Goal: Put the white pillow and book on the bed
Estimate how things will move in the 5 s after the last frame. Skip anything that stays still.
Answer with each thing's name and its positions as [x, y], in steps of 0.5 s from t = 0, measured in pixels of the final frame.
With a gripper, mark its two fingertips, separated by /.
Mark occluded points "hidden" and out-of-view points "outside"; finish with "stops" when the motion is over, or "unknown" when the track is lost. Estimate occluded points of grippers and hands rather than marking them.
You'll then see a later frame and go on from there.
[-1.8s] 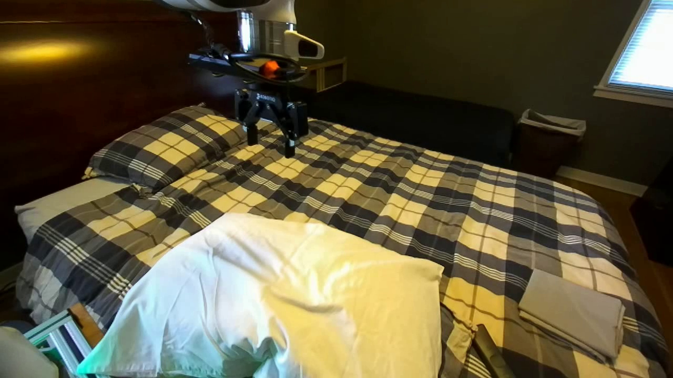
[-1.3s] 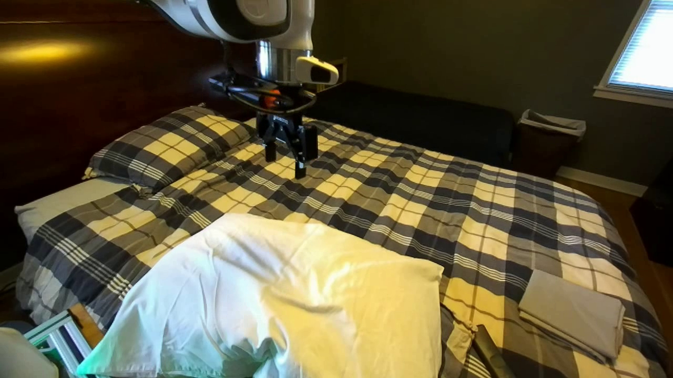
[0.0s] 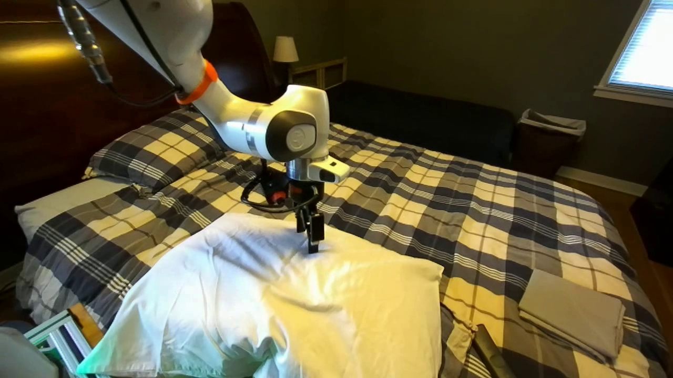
white pillow: [286, 309] [286, 309] [287, 309] [288, 309] [300, 297] [323, 269] [341, 226] [350, 200] [358, 177] [369, 159] [381, 174]
gripper: [314, 251]/[302, 233] [316, 262]/[305, 248] [315, 261]/[311, 255] [314, 256]/[314, 255] [326, 228]/[325, 228] [336, 190]/[335, 189] [340, 142]/[340, 141] [345, 111]/[344, 110] [348, 96]/[348, 95] [358, 82]/[358, 81] [369, 104]/[369, 104]

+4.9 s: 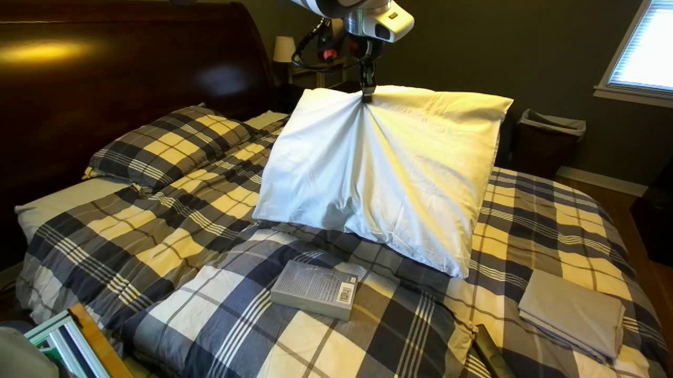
white pillow: [382, 173] [374, 176] [384, 181] [380, 219] [381, 225] stops
gripper: [368, 102]/[368, 101] [372, 116]/[372, 115] [376, 125]/[376, 125] [376, 121]/[373, 111] [370, 128]/[363, 114] [352, 166]/[340, 155] [317, 219]/[305, 207] [304, 248]/[291, 235] [307, 249]/[294, 237] [309, 259]/[297, 249] [311, 268]/[298, 261]

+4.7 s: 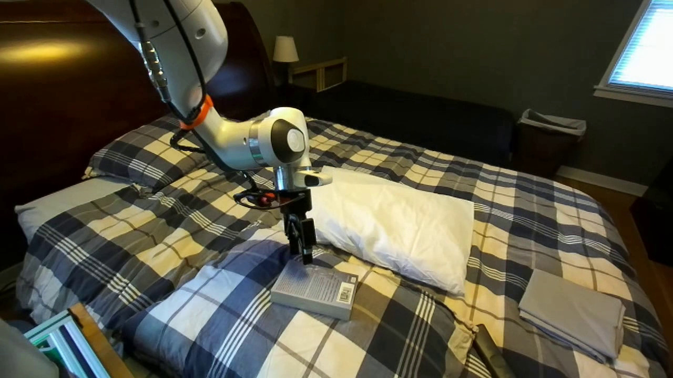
grey paperback book: [314, 290] [314, 290] [313, 292] [335, 297] [356, 303] [377, 308] [389, 311] [399, 322] [473, 357] [514, 373] hidden
gripper: [309, 263]/[297, 255] [312, 275]/[300, 268] [314, 282]/[303, 279] [320, 284]/[315, 284] [339, 286]/[336, 285] [372, 288]/[371, 285] [385, 291]/[384, 287] [391, 300]/[390, 296] [459, 336]/[457, 329] outside outside

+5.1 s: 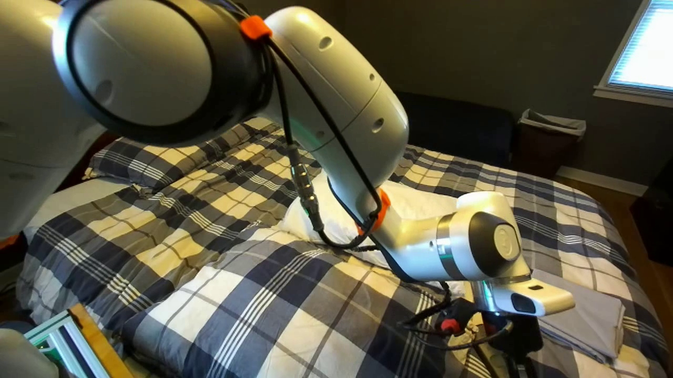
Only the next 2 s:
gripper: outside outside outside outside outside/[582, 367]

